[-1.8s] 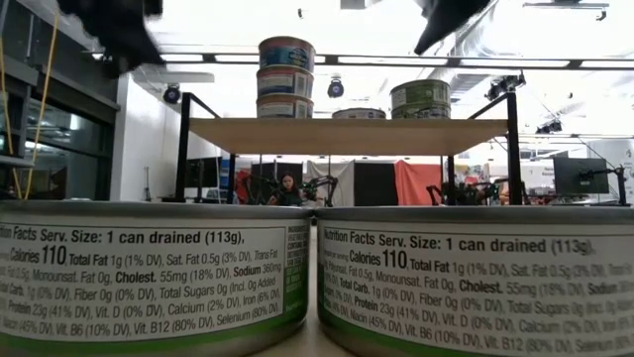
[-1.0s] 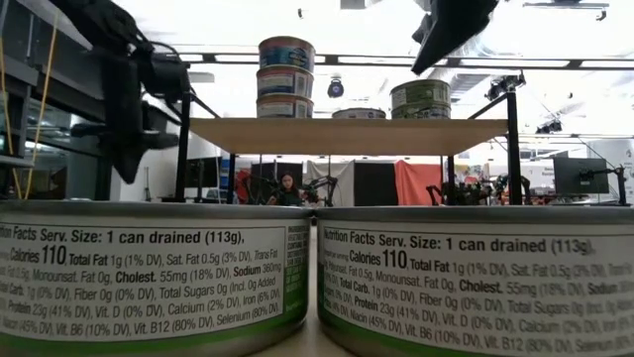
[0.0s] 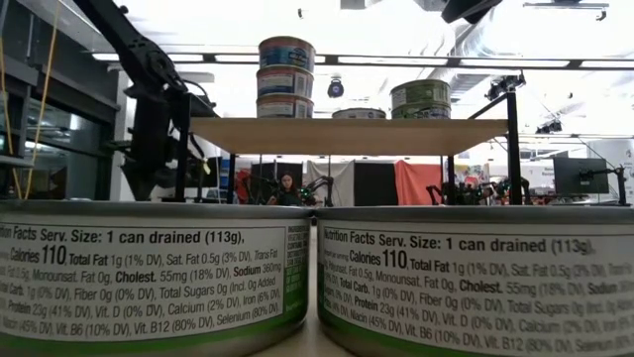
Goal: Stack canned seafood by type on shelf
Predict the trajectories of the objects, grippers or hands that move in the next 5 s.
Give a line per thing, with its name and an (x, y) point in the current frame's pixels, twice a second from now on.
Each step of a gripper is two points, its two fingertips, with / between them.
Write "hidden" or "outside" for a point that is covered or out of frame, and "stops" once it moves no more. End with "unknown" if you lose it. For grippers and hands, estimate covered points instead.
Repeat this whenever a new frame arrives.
blue and pink salmon can: hidden hidden hidden hidden hidden hidden hidden (30, 221) (30, 221) (61, 222) (93, 222)
robot's left gripper: (139, 206)/(139, 206) (183, 208)/(183, 208) (157, 207)/(157, 207) (138, 201)/(138, 201) (126, 203)/(126, 203) (66, 203)/(66, 203) outside (149, 134)/(149, 134) outside outside outside
robot's right gripper: (443, 19)/(443, 19) (447, 16)/(447, 16) (449, 15)/(449, 15) (449, 14)/(449, 14) (449, 14)/(449, 14) (449, 14)/(449, 14) (452, 12)/(452, 12) outside outside (357, 19)/(357, 19) (527, 136)/(527, 136)

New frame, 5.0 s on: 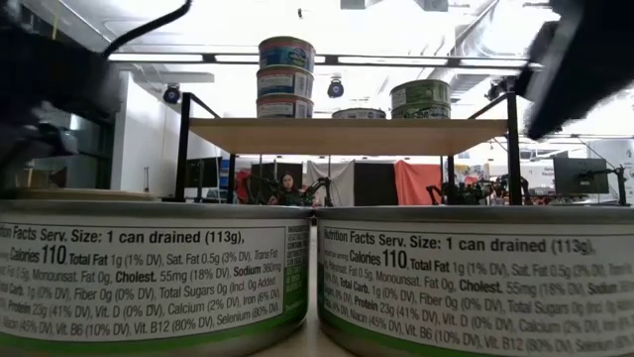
blue and pink salmon can: (93, 222) (157, 223) (157, 223) (157, 223) (157, 223) (177, 223) (305, 224) (347, 224) (318, 225) (301, 207) (285, 187)
robot's left gripper: outside (113, 137)/(113, 137) (155, 187)/(155, 187) (307, 103)/(307, 103) (130, 185)/(130, 185) (153, 203)/(152, 203) (309, 237)/(309, 237) (308, 146)/(308, 146) (270, 182)/(270, 182) (278, 193)/(278, 193) (265, 212)/(265, 212)
robot's right gripper: (527, 136)/(527, 136) (582, 135)/(582, 135) (531, 133)/(531, 133) (526, 136)/(526, 136) (514, 135)/(514, 135) (514, 135)/(514, 135) (565, 142)/(565, 142) (471, 213)/(471, 213) (413, 220)/(413, 220) (392, 251)/(392, 251) (347, 192)/(347, 192)

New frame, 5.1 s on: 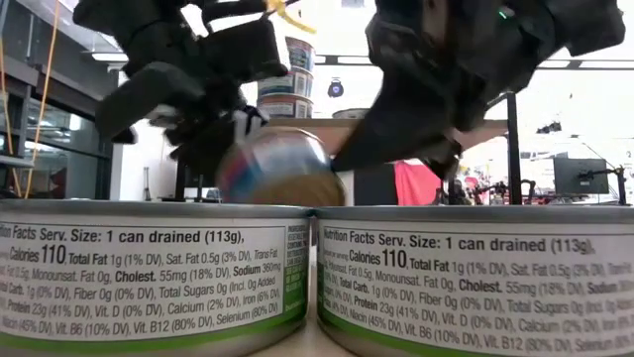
blue and pink salmon can: (281, 183) (265, 186) (248, 188) (255, 188) (258, 188) (245, 107) hidden hidden (285, 22) stops
robot's left gripper: (258, 217)/(258, 217) (207, 220)/(207, 220) (130, 101)/(130, 101) outside outside outside outside outside outside stops
robot's right gripper: (333, 172)/(333, 172) (292, 90)/(292, 90) (321, 6)/(302, 40) (293, 104)/(231, 103) (291, 186)/(232, 171) (267, 143)/(244, 139) outside (288, 11)/outside (285, 29)/(284, 15) stops

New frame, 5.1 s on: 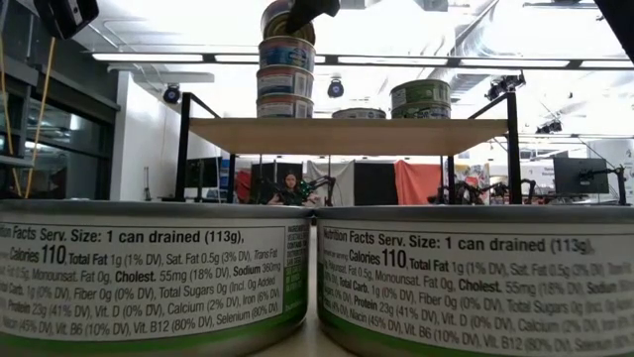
robot's right gripper: (287, 30)/(288, 17) (284, 33)/(286, 15) (279, 30)/(280, 12) (278, 27)/(278, 10) outside outside (332, 6)/(332, 17) (618, 174)/(617, 174) outside outside outside

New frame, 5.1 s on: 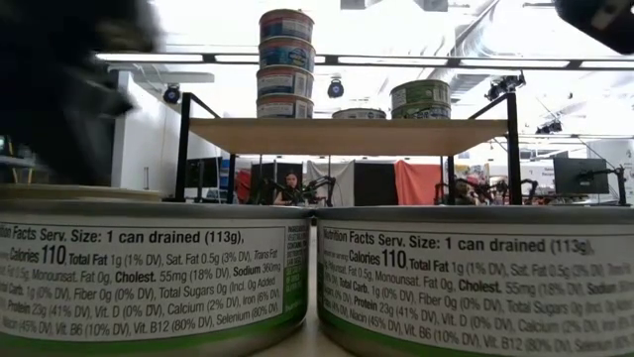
blue and pink salmon can: (71, 223) (212, 224) (242, 224) (239, 224) (218, 212) (209, 181) (285, 191) (330, 197) stops
robot's left gripper: (88, 203)/(88, 203) (271, 117)/(271, 117) (220, 174)/(220, 174) (210, 206)/(210, 206) (196, 210)/(196, 210) (180, 231)/(180, 231) (122, 185)/(122, 185) (72, 165)/(72, 165) (40, 197)/(40, 197) (58, 191)/(58, 191) (71, 175)/(71, 175)
robot's right gripper: outside (419, 27)/(419, 27) (350, 206)/(350, 206) (309, 245)/(309, 245) (273, 203)/(273, 203) (227, 119)/(227, 119) (243, 63)/(243, 63) (374, 9)/(374, 9) (335, 101)/(343, 106) (298, 128)/(351, 152) (316, 136)/(363, 147)

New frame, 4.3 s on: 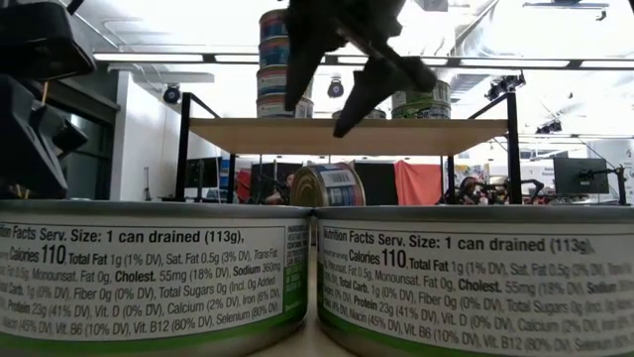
blue and pink salmon can: (328, 197) (328, 197) (328, 197) (328, 197) (330, 197) (275, 58) hidden (287, 0) stops
robot's left gripper: (56, 196)/(56, 196) (61, 179)/(61, 179) (73, 174)/(73, 174) (80, 165)/(80, 165) (81, 165)/(81, 165) (87, 168)/(87, 168) (105, 165)/(105, 165) stops
robot's right gripper: (292, 111)/(336, 135) (316, 135)/(365, 150) (311, 140)/(359, 150) (301, 184)/(352, 188) (317, 203)/(347, 202) outside outside outside (292, 8)/outside (282, 0)/outside outside

